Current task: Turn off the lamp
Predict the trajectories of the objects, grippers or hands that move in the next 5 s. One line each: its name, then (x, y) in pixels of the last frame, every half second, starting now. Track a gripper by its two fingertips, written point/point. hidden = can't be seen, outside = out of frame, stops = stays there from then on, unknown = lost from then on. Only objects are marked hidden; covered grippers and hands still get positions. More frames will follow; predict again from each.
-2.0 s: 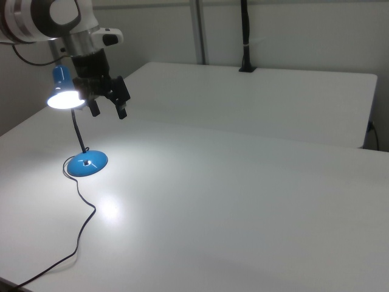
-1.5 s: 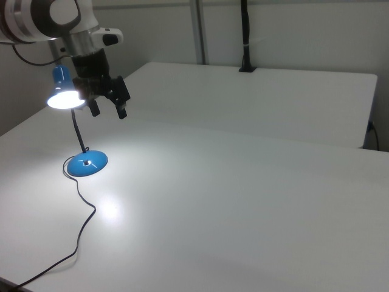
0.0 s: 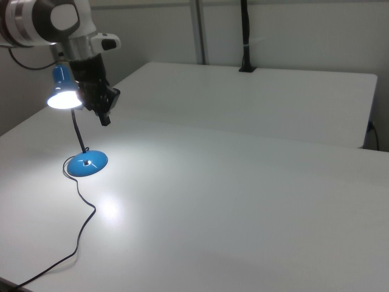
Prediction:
gripper: (108, 124)/(107, 124) (94, 142)/(94, 142) (92, 150)/(92, 150) (90, 149)/(90, 149) (90, 158)/(89, 158) (89, 162)/(88, 162) (84, 163)/(84, 163) (86, 163)/(85, 163) (88, 164)/(87, 164) stops

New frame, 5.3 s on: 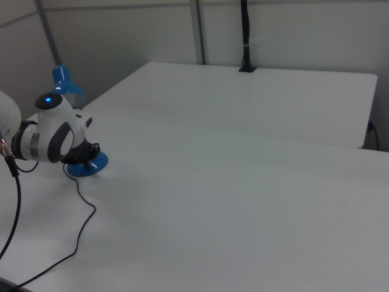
gripper: (89, 166)/(89, 166) (88, 173)/(88, 173) (92, 173)/(92, 173) (105, 172)/(105, 172) (114, 150)/(114, 150) (118, 126)/(118, 126) (117, 119)/(117, 119) (117, 119)/(117, 119) (119, 120)/(119, 120) (123, 120)/(113, 118) (128, 118)/(106, 114)

